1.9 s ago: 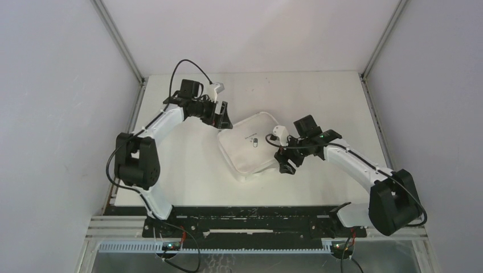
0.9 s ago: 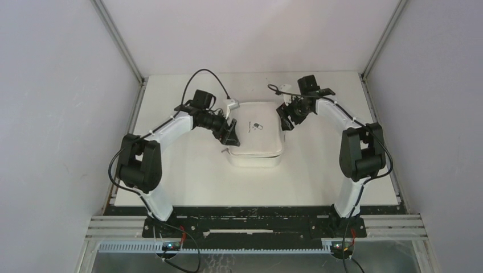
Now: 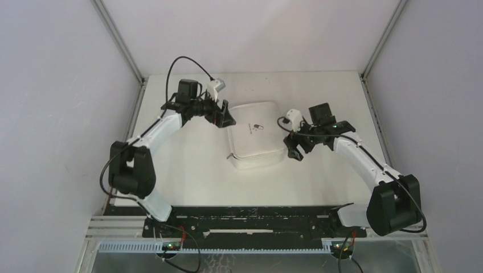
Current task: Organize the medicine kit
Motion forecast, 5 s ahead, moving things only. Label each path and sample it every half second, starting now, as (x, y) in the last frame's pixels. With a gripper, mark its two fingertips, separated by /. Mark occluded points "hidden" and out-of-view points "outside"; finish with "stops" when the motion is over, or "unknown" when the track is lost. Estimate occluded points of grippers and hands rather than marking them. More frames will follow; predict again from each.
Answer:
white zippered medicine case: (256, 133) (254, 133) (255, 128) (260, 130) (260, 130) (260, 129) (259, 125) (257, 122) stops
robot's left gripper: (224, 114)/(236, 123) (231, 108)/(242, 111) (223, 119)/(232, 123) (224, 138)/(231, 148) (228, 129)/(234, 146) (223, 127)/(231, 144) (222, 124)/(231, 142) (223, 125)/(231, 143) (238, 120)/(242, 140) (250, 127)/(249, 141) (249, 133)/(249, 135)
robot's right gripper: (288, 155)/(298, 142) (281, 155)/(291, 142) (287, 135)/(297, 125) (294, 131)/(306, 121) (278, 160)/(287, 149) (270, 163)/(279, 154) (281, 150)/(290, 145) (284, 143)/(292, 139) (285, 136)/(292, 132) (279, 143)/(286, 140) (278, 142)/(285, 140)

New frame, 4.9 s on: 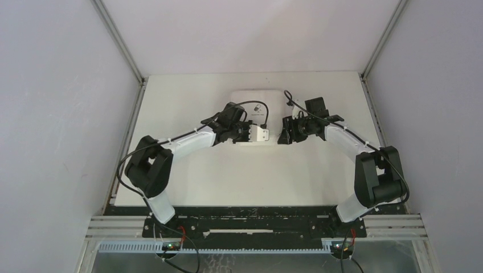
robot's left gripper: (249, 133)/(249, 136) (249, 135)/(249, 135) (252, 138)/(252, 138) (254, 139)/(254, 139) (253, 139)/(253, 139) (253, 140)/(253, 140) (256, 142)/(256, 142) stops
robot's right gripper: (278, 142)/(286, 140) (278, 141)/(284, 139) (283, 139)/(285, 138) (288, 136)/(288, 136) (291, 136)/(292, 136) (288, 140)/(296, 138) (282, 139)/(290, 135) (290, 137)/(294, 135) (290, 136)/(295, 133) (289, 136)/(291, 134) (287, 137)/(288, 136)

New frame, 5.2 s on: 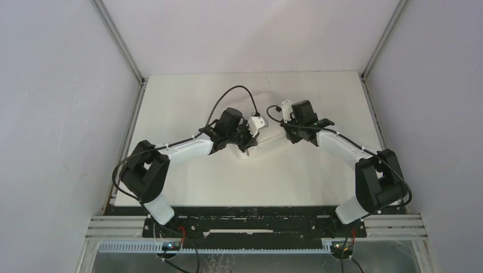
white zippered medicine case: (254, 124) (255, 125) (255, 125) (252, 125) (251, 125) (250, 126) (249, 126) (248, 126) (246, 129) (243, 135) (242, 136)
robot's left gripper: (257, 144)/(257, 144) (255, 144)/(255, 144) (253, 144)/(253, 144) (249, 146)/(249, 146) (248, 146)/(248, 146) (247, 144)/(248, 152) (266, 133)/(267, 150) (266, 141)/(266, 142) (256, 149)/(256, 149) (245, 158)/(245, 158) (242, 152)/(242, 166)

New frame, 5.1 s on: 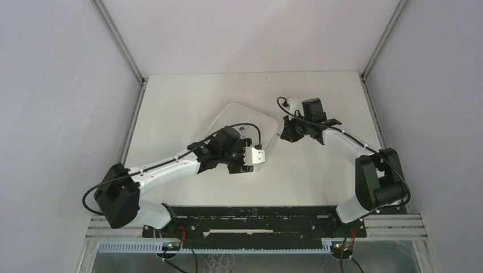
robot's left gripper: (245, 151)/(246, 167) (263, 145)/(268, 162) (255, 151)/(256, 153) (240, 153)/(240, 153) (230, 156)/(230, 157) (248, 140)/(250, 157) (258, 143)/(259, 149) (248, 155)/(248, 155) (237, 168)/(237, 168) (229, 161)/(225, 175) (253, 143)/(259, 164)
robot's right gripper: (282, 137)/(282, 136) (281, 137)/(282, 137) (282, 137)/(282, 137) (282, 138)/(282, 138) (276, 139)/(276, 139) (277, 136)/(277, 136) (277, 137)/(277, 137) (272, 140)/(272, 139) (276, 132)/(276, 132) stops

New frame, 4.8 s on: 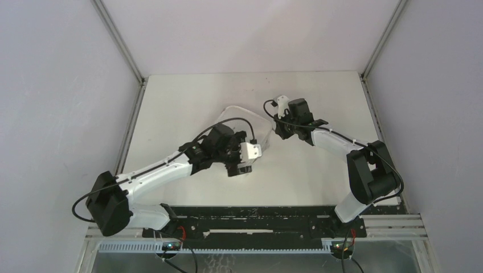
white zippered medicine case: (235, 140) (236, 140) (234, 138) (233, 138) (233, 139) (235, 139) (234, 138) (233, 137) (231, 140) (228, 140) (226, 140)
robot's left gripper: (243, 146)/(246, 169) (254, 144)/(259, 156) (244, 152)/(244, 152) (238, 158)/(238, 158) (236, 160)/(236, 160) (240, 151)/(239, 165) (257, 144)/(258, 157) (251, 152)/(251, 152) (245, 158)/(245, 158) (241, 158)/(241, 158) (237, 159)/(237, 159)
robot's right gripper: (277, 131)/(277, 131) (277, 132)/(277, 132) (278, 135)/(278, 135) (277, 139)/(277, 139) (275, 141)/(276, 141) (278, 140)/(278, 140) (278, 140)/(278, 140) (277, 142)/(277, 142) (274, 147)/(274, 147) (268, 150)/(268, 150) (256, 150)/(257, 150)

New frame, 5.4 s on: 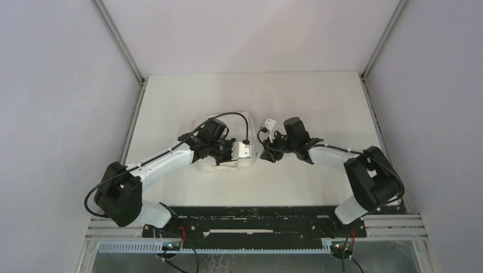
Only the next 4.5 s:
white zippered medicine case: (225, 141) (225, 142) (225, 142) (225, 141) (225, 140) (227, 140) (230, 140) (237, 147) stops
robot's left gripper: (236, 158)/(236, 158) (237, 158)/(237, 158) (237, 159)/(237, 159) (237, 158)/(237, 158) (239, 158)/(239, 158) (241, 156)/(241, 156) (241, 157)/(241, 157) (244, 172)/(244, 172) stops
robot's right gripper: (260, 157)/(262, 152) (257, 162)/(261, 152) (255, 158)/(258, 152) (257, 154)/(257, 154) (261, 151)/(261, 151) (264, 147)/(264, 147) (266, 140)/(266, 140) (275, 128)/(275, 128) (271, 127)/(271, 127) (268, 125)/(268, 124)

